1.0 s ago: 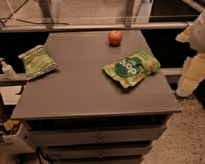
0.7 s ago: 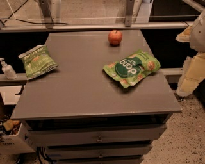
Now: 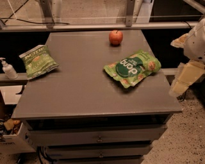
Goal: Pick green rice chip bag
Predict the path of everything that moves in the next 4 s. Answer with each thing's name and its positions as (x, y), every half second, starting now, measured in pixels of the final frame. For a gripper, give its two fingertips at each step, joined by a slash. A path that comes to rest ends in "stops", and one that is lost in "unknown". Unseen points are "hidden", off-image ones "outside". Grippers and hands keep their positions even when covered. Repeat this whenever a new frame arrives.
green Dang rice chip bag: (132, 69) (132, 69) (132, 69) (131, 68) (129, 66) (126, 65) (126, 65) (132, 64) (134, 57)
robot gripper: (172, 94)/(172, 44) (165, 88)/(166, 43) (157, 81)/(161, 41) (150, 75)/(155, 43) (146, 69)/(149, 52) (146, 66)/(148, 55) (146, 65)/(148, 57) (153, 63)/(154, 56) (157, 58)/(159, 53)

